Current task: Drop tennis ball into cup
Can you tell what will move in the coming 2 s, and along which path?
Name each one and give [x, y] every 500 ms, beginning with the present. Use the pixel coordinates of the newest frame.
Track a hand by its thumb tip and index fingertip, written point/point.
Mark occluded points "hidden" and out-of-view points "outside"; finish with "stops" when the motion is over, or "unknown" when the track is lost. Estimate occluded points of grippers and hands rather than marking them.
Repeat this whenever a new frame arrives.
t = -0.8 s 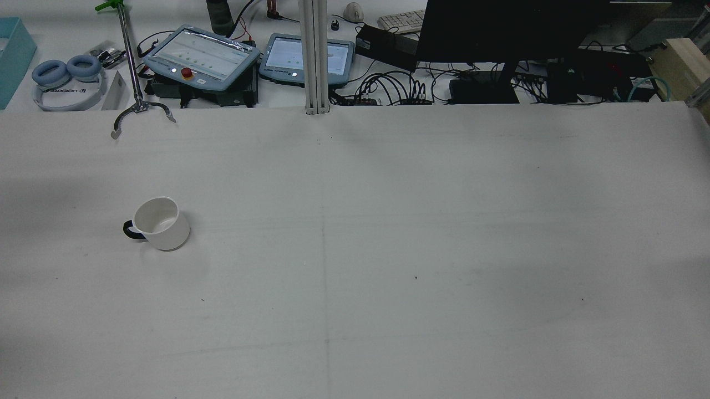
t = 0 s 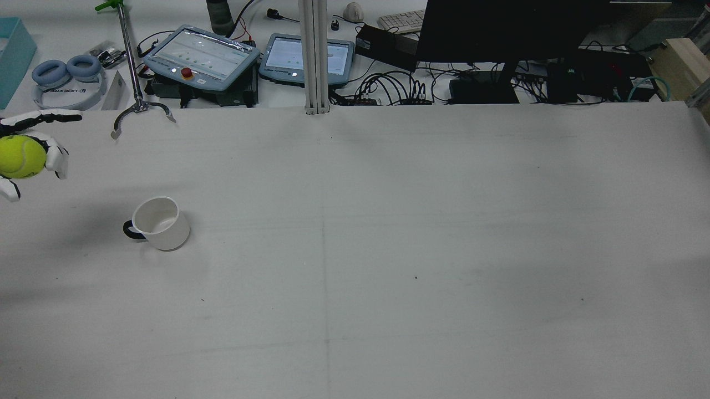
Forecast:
yellow tennis ball: [19, 156] [69, 173] [118, 189] [159, 218] [160, 221]
black and white robot hand: [17, 199]/[62, 177] [64, 207]/[104, 187] [111, 215]/[145, 196] [124, 206]/[176, 170] [46, 156]/[97, 117]

